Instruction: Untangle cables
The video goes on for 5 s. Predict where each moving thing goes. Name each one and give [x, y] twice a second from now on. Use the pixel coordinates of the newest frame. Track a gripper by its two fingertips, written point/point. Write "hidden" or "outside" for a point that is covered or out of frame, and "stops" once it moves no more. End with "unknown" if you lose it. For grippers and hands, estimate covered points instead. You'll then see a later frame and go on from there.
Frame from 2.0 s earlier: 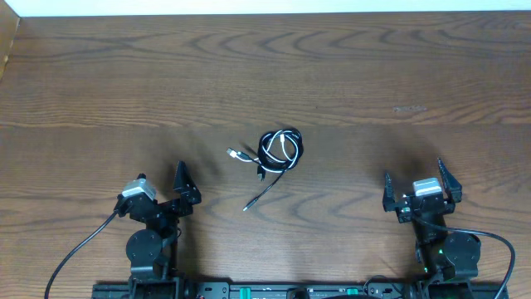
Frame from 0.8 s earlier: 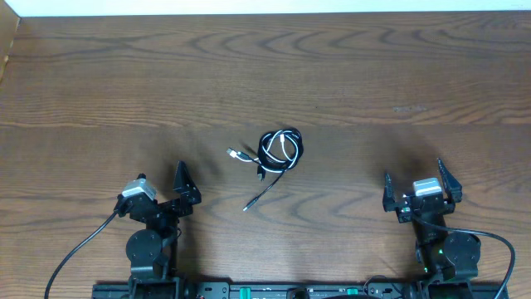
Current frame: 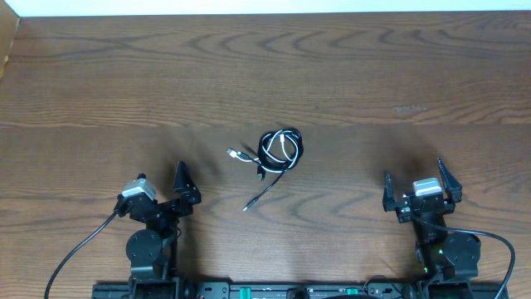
robot's left gripper: [146, 175]/[183, 164] [146, 175]/[183, 164] [146, 175]/[183, 164] [145, 175]/[183, 164] [145, 174]/[183, 164] [145, 174]/[183, 164] [145, 174]/[183, 164] [145, 174]/[183, 164] [152, 168]/[192, 164] [136, 148]/[183, 145] [165, 130]/[207, 125]
robot's right gripper: [387, 172]/[434, 161] [387, 172]/[434, 161] [387, 172]/[434, 161] [387, 172]/[434, 161] [387, 172]/[434, 161] [387, 172]/[434, 161] [387, 172]/[434, 161] [387, 172]/[434, 161] [376, 175]/[421, 159] [390, 159]/[443, 139] [382, 126]/[428, 110]

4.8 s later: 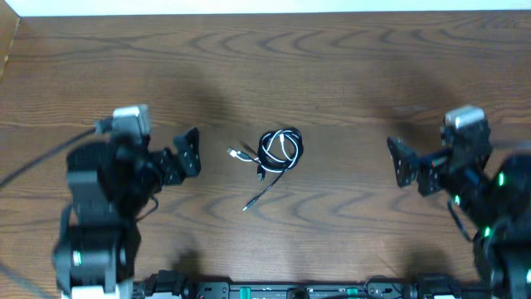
black cable: [277, 154] [277, 154] [277, 154] [277, 154] [272, 157] [265, 160] [261, 162] [260, 162] [252, 146] [245, 143] [246, 146]
white cable: [275, 152] [275, 152] [275, 152] [275, 152] [270, 154] [265, 156] [261, 158] [259, 158] [256, 142] [248, 138] [249, 143]
robot's left gripper: [153, 134]/[198, 130] [181, 129]/[219, 123] [206, 131]/[209, 131] [227, 140]/[244, 137] [242, 148]/[254, 146] [222, 139]/[236, 137] stops
robot's right gripper: [389, 135]/[439, 117] [358, 119]/[393, 106] [343, 121]/[350, 120] [304, 138]/[316, 137] [293, 162]/[295, 162] [287, 159]/[294, 159] [279, 136]/[294, 133] [278, 145]/[279, 145] [273, 131]/[273, 131] [262, 123]/[262, 123] [263, 124]/[263, 124]

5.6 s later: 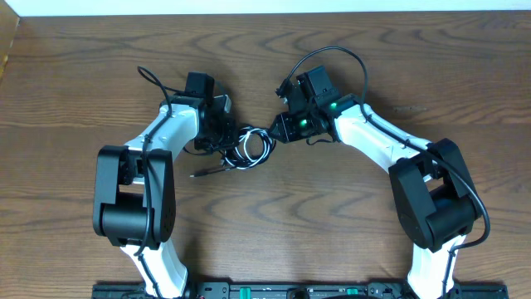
black cable: [246, 150] [248, 136] [253, 131] [256, 127] [253, 126] [247, 123] [242, 121] [246, 121] [254, 115] [256, 106] [256, 105]
white cable: [250, 149] [251, 134] [254, 129] [256, 125] [253, 124] [248, 121] [244, 120] [246, 120] [254, 113] [257, 108] [257, 106]
robot's left gripper: [230, 144]/[237, 143] [232, 128]/[234, 128] [237, 119]/[238, 119] [239, 119]/[240, 119] [238, 118]/[239, 119] [227, 116]/[228, 116] [232, 112]/[233, 112] [233, 109]/[234, 109] [239, 110]/[240, 110] [240, 110]/[241, 110] [227, 111]/[231, 110]
robot's right gripper: [269, 133]/[275, 132] [272, 127]/[280, 126] [278, 103]/[283, 103] [275, 106]/[278, 107] [274, 112]/[279, 113] [279, 122]/[289, 124] [239, 139]/[247, 144] [247, 138]/[247, 138] [272, 124]/[273, 124] [273, 121]/[273, 121] [273, 120]/[284, 119]

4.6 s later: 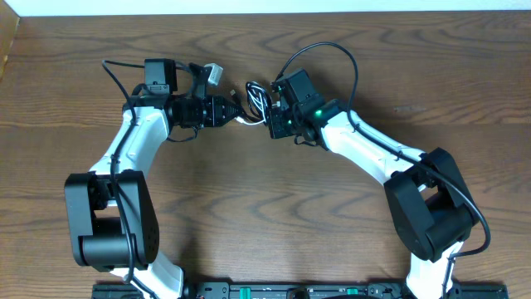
black cable: [256, 105] [256, 105] [256, 105] [256, 105] [256, 105] [258, 103] [261, 98] [266, 93] [272, 91] [268, 101] [257, 143]
white cable: [257, 106] [257, 106] [257, 106] [257, 106] [257, 106] [259, 105] [262, 99] [266, 92] [273, 89] [269, 99] [258, 142]
robot's left gripper: [239, 110]/[240, 110] [226, 111]/[231, 110] [223, 112]/[233, 110] [223, 112]/[233, 110] [219, 113]/[230, 110] [216, 114]/[227, 111] [216, 114]/[227, 111] [216, 114]/[227, 111] [216, 114]/[227, 111] [216, 114]/[227, 111] [209, 117]/[221, 114]
robot's right gripper: [272, 122]/[273, 121] [273, 114]/[284, 113] [266, 101]/[279, 98] [260, 104]/[271, 100] [264, 103]/[278, 98] [250, 124]/[264, 118] [254, 117]/[268, 112] [255, 109]/[270, 105] [273, 84]/[285, 83] [259, 104]/[268, 103] [250, 158]/[260, 156]

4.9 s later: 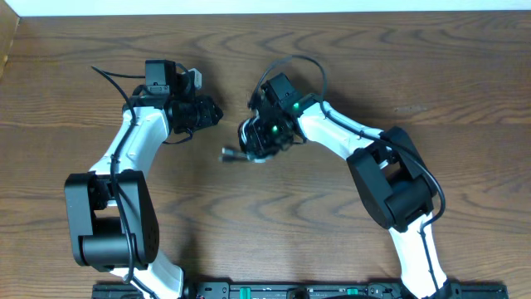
black cable: [256, 140] [261, 151] stops
white cable: [257, 140] [262, 149] stops
robot's left gripper: [209, 117]/[221, 113] [211, 138]/[222, 134] [232, 150]/[245, 147] [233, 154]/[244, 151] [237, 152]/[247, 149] [237, 152]/[247, 149] [239, 153]/[252, 150] [242, 155]/[255, 152] [244, 153]/[247, 152] [240, 152]/[246, 151] [256, 154]/[257, 154]
robot's right gripper: [248, 152]/[256, 150] [275, 128]/[289, 125] [285, 145]/[298, 143] [277, 150]/[291, 147] [277, 150]/[289, 148] [275, 149]/[282, 149] [277, 152]/[280, 152] [275, 151]/[278, 151] [277, 146]/[277, 146] [299, 126]/[299, 126] [283, 140]/[288, 142]

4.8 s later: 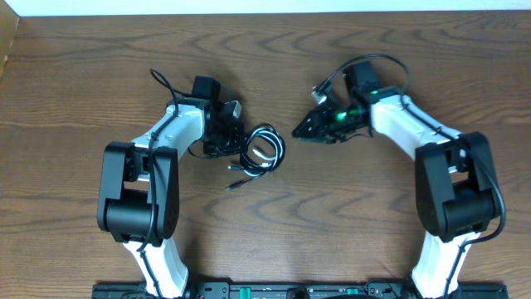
robot's left gripper: [244, 151]/[246, 150] [259, 140]/[260, 140] [258, 137]/[259, 137] [255, 140]/[256, 140] stops
robot's right gripper: [292, 135]/[298, 138] [292, 133]/[297, 137] [285, 152]/[292, 153] [279, 154]/[287, 154] [281, 152]/[286, 152] [285, 148]/[291, 149] [282, 151]/[287, 152] [279, 151]/[283, 152] [276, 152]/[279, 153] [263, 150]/[263, 150] [265, 135]/[265, 135]

